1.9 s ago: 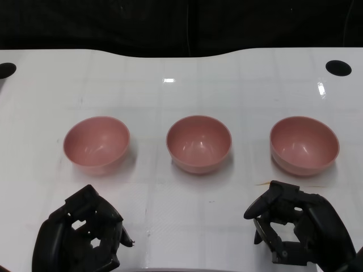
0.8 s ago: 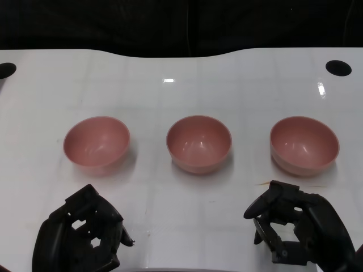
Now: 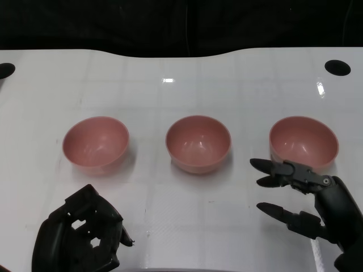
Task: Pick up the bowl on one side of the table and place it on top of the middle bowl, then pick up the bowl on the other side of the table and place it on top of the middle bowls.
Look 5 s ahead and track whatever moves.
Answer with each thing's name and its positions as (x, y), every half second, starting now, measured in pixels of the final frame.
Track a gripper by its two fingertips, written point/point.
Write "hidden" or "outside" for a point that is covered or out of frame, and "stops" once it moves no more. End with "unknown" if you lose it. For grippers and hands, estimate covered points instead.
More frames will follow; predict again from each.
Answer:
pink bowl: (304, 146) (304, 146) (304, 146) (304, 146) (309, 140) (289, 123) (241, 85) (204, 99) (201, 131) (196, 136) (199, 131)
left gripper: (123, 220)/(133, 245) (123, 220)/(133, 245) (124, 218)/(134, 243) (125, 218)/(135, 243) (126, 219)/(136, 245) (127, 217)/(138, 244) (128, 217)/(139, 243) (129, 217)/(140, 243) (133, 219)/(142, 245) (133, 219)/(142, 244) (132, 216)/(142, 242)
right gripper: (256, 205)/(250, 161) (269, 189)/(267, 130) (282, 180)/(277, 120) (293, 180)/(284, 131) (295, 176)/(291, 149) (276, 156)/(282, 137) (234, 125)/(238, 108) (204, 141)/(206, 122) (202, 167)/(201, 148) (195, 173)/(176, 142) (186, 170)/(165, 120)

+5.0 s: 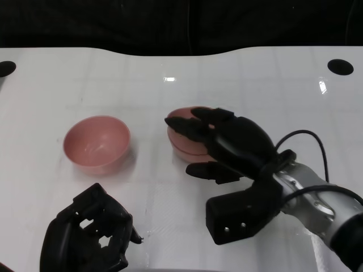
pink bowl: (97, 145) (97, 145) (97, 145) (97, 145) (97, 145) (95, 145) (90, 145) (85, 146) (89, 143) (94, 128) (107, 102)
left gripper: (132, 216)/(142, 242) (129, 213)/(138, 239) (128, 208)/(136, 233) (122, 199)/(125, 179) (114, 191)/(114, 135) (106, 185)/(105, 126) (100, 179)/(101, 139) (95, 172)/(96, 153) (108, 171)/(104, 151) (117, 157)/(111, 138) (129, 136)/(123, 117)
right gripper: (186, 170)/(165, 120) (209, 184)/(191, 122) (234, 216)/(216, 177) (252, 221)/(238, 207) (266, 226)/(254, 227) (269, 228)/(259, 229) (268, 228)/(258, 230) (267, 228)/(257, 230) stops

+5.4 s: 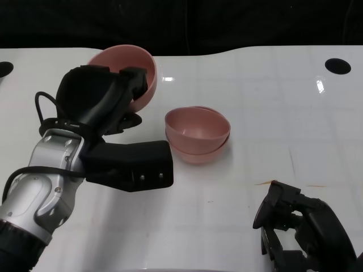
pink bowl: (121, 80) (147, 89) (174, 97) (190, 111) (192, 123) (196, 121) stops
left gripper: (142, 119)/(135, 99) (163, 124)/(160, 104) (185, 129)/(185, 109) (197, 139)/(199, 122) (199, 152)/(208, 125) (204, 155)/(223, 104) (201, 158)/(221, 100) (181, 163)/(198, 117) (140, 196)/(159, 177) (112, 220)/(131, 223) (112, 221)/(127, 226)

